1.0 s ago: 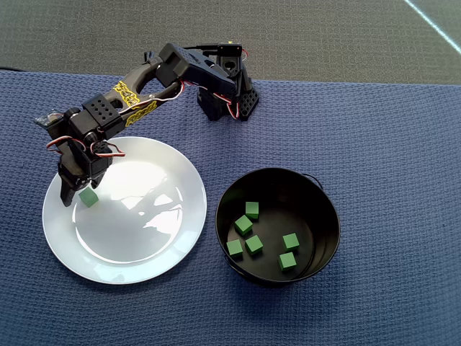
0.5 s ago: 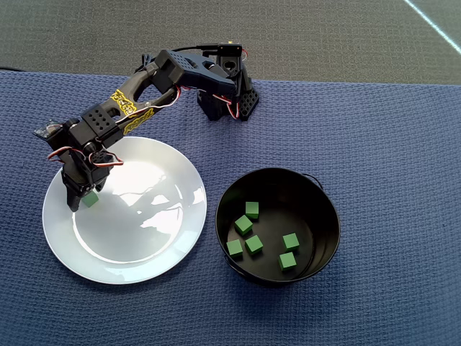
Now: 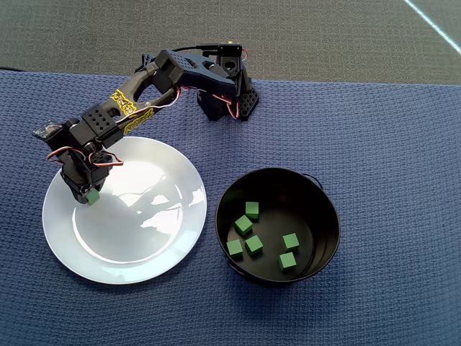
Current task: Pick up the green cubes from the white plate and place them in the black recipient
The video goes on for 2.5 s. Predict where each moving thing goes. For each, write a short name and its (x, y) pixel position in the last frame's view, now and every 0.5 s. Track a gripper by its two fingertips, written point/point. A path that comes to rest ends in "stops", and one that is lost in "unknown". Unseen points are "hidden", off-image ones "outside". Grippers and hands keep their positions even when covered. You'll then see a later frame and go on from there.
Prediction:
green cube: (91, 195) (160, 194) (230, 192) (251, 234) stops
green cube: (254, 244) (254, 244) (254, 244) (264, 261) (273, 274) (273, 274)
gripper: (94, 195)/(92, 196) (86, 167)/(83, 169) (242, 181)/(241, 183) (253, 183)/(252, 196) (220, 139)/(220, 139) (218, 141)/(218, 141)

